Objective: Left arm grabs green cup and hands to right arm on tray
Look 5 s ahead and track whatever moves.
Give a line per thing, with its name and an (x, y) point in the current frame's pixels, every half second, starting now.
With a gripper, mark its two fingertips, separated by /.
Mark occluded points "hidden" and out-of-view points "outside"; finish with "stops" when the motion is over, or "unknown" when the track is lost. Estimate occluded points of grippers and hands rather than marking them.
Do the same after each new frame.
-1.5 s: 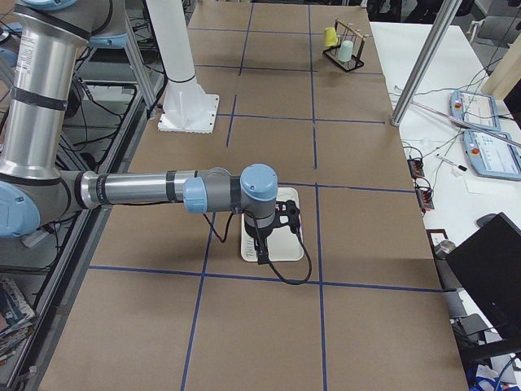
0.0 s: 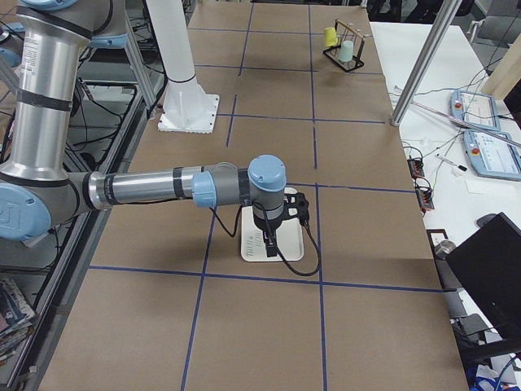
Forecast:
pale green cup: (345, 51) (345, 51) (345, 51) (345, 51) (345, 51) (345, 51) (345, 51) (345, 46) (344, 33) (339, 29) (321, 47)
robot's left gripper: outside/(309, 1) (325, 15)/(323, 24) (338, 33)/(338, 43) (347, 40)/(349, 50) (349, 43)/(351, 54) (348, 45)/(349, 55) (348, 46)/(349, 55) (349, 45)/(350, 52) (349, 26)/(350, 33) (340, 23)/(342, 29) (321, 50)/(325, 52)
robot's right gripper: (266, 226)/(270, 253) (266, 227)/(271, 253) (266, 227)/(271, 253) (266, 227)/(270, 253) (266, 227)/(270, 253) (266, 227)/(270, 253) (266, 227)/(270, 253) (266, 227)/(270, 253) (266, 227)/(271, 253) (273, 215)/(276, 242) (286, 181)/(287, 207)

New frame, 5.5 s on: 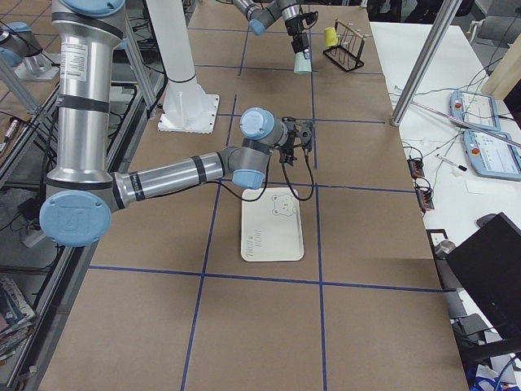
pale green cup: (303, 63) (290, 61) (277, 59) (267, 58) (266, 57) (266, 57) (265, 57) (265, 57) (265, 57) (265, 57) hidden
robot's left gripper: (302, 64)/(306, 61) (283, 68)/(287, 61) (269, 67)/(273, 57) (267, 63)/(272, 52) (267, 63)/(272, 52) (264, 64)/(270, 54) (263, 65)/(268, 55) (262, 66)/(268, 55) (262, 65)/(267, 55) (262, 65)/(268, 54) (264, 65)/(271, 50)
robot's right gripper: (296, 132)/(294, 158) (286, 92)/(284, 116) (266, 67)/(268, 89) (257, 51)/(258, 72) (257, 46)/(259, 67) (261, 45)/(262, 65) (263, 42)/(264, 63) (265, 44)/(265, 61) (265, 48)/(265, 56) stops

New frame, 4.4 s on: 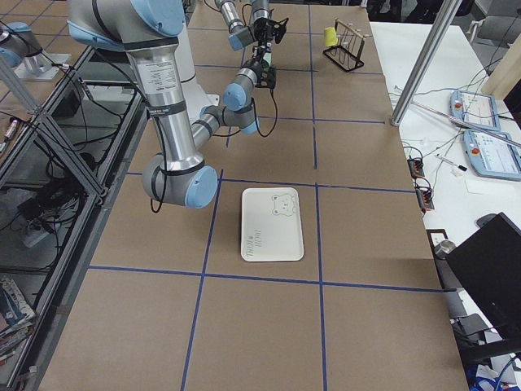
pale green cup: (265, 57) hidden hidden hidden hidden hidden (292, 168) (290, 185) (288, 201) (282, 209) (278, 215)
robot's left gripper: (262, 65)/(268, 55) (262, 65)/(269, 51) (277, 66)/(285, 52) (303, 73)/(310, 66) (314, 55)/(318, 57) (305, 28)/(302, 37) (294, 4)/(290, 12) outside stops
robot's right gripper: (264, 50)/(265, 54) (264, 52)/(264, 53) (265, 54)/(265, 55) (280, 77)/(280, 78) (295, 113)/(295, 114) (291, 140)/(292, 140) (288, 165)/(289, 166) (287, 188)/(287, 189) (287, 197)/(287, 198) (280, 203)/(280, 204) (276, 206)/(276, 211)

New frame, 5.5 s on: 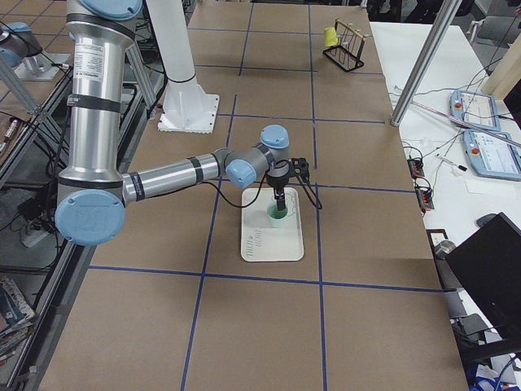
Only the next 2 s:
robot's right gripper: (277, 192)/(280, 210) (279, 202)/(286, 223) (253, 224)/(258, 251) (249, 230)/(252, 258) (249, 230)/(252, 258)

